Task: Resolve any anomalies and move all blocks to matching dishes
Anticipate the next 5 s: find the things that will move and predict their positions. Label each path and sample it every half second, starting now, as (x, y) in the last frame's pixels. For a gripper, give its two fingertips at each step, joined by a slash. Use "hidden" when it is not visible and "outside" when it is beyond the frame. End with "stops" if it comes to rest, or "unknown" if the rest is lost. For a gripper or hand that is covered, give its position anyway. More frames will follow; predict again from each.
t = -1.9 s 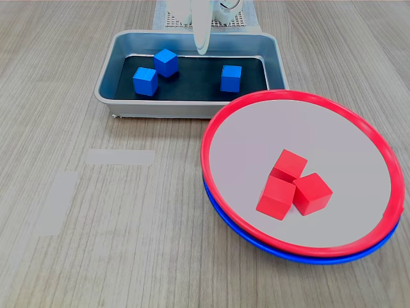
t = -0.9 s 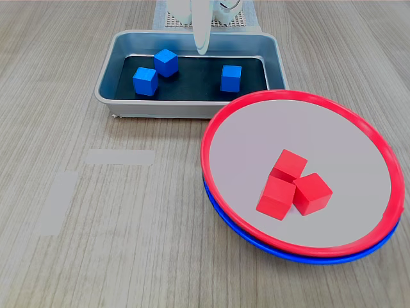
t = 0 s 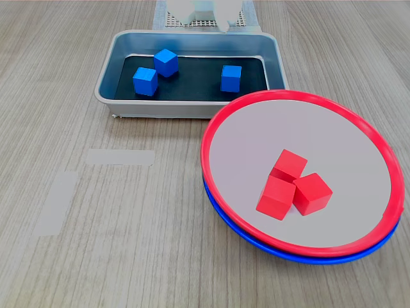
red-rimmed bowl: (302, 173) (302, 173) (306, 173) (309, 172) (317, 169) (322, 157) (305, 146) (281, 104) (103, 109) (68, 170) (77, 197)
red cube: (288, 168) (288, 168) (292, 166) (295, 165) (300, 161) (302, 154) (290, 151) (272, 119) (124, 124) (89, 177) (95, 203)
red cube: (276, 198) (276, 198) (279, 197) (282, 196) (292, 195) (306, 192) (295, 188) (271, 153) (96, 157) (60, 207) (68, 229)
red cube: (312, 194) (312, 194) (316, 193) (319, 192) (327, 189) (336, 179) (322, 175) (309, 141) (140, 152) (99, 206) (104, 230)
white robot gripper: (224, 32)/(232, 24) (250, 78)/(276, 80) (257, 91)/(281, 94) (263, 104)/(286, 108) (262, 105)/(283, 110) (250, 87)/(268, 92) (240, 77)/(256, 83) (216, 45)/(223, 49) (106, 47)/(96, 46) (83, 93)/(70, 94) (94, 103)/(82, 106)

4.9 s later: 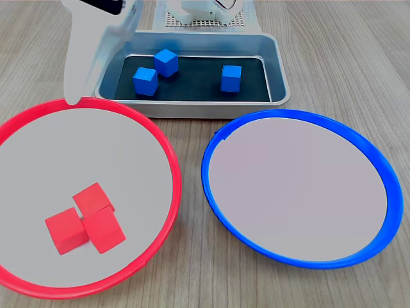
red-rimmed bowl: (75, 198) (86, 194) stops
red cube: (94, 203) (102, 205) stops
blue cube: (145, 81) (145, 81) (145, 81) (145, 81) (145, 81) (146, 80) (209, 87) (294, 168) (312, 214) (294, 205) (294, 205)
white robot gripper: (86, 103)/(72, 105) (124, 103)/(119, 114) (141, 73)/(144, 81) (137, 64)/(149, 76) (133, 64)/(150, 81) (144, 72)/(151, 90) (208, 85)/(224, 102) (261, 123)/(307, 142) (247, 117)/(295, 131) (208, 69)/(236, 74) (213, 82)/(245, 87)

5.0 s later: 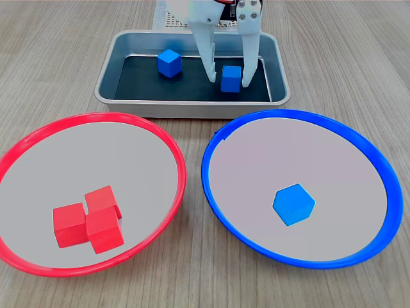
blue cube: (294, 205) (294, 205) (294, 205) (294, 207) (294, 210) (294, 211) (294, 211) (299, 216) stops
blue cube: (231, 79) (250, 78) (298, 148) (303, 163) (309, 179) (312, 189) stops
blue cube: (169, 64) (169, 64) (169, 64) (169, 64) (169, 64) (170, 64) (214, 56) (261, 160) (273, 186) (277, 185) (277, 185)
white robot gripper: (213, 82)/(245, 87) (235, 85)/(263, 90) (275, 146)/(322, 157) (228, 113)/(267, 124) (181, 81)/(213, 91) (155, 67)/(179, 76) (197, 67)/(218, 76) (249, 137)/(282, 152) (227, 92)/(242, 99) (202, 49)/(200, 46) (201, 55)/(198, 49)

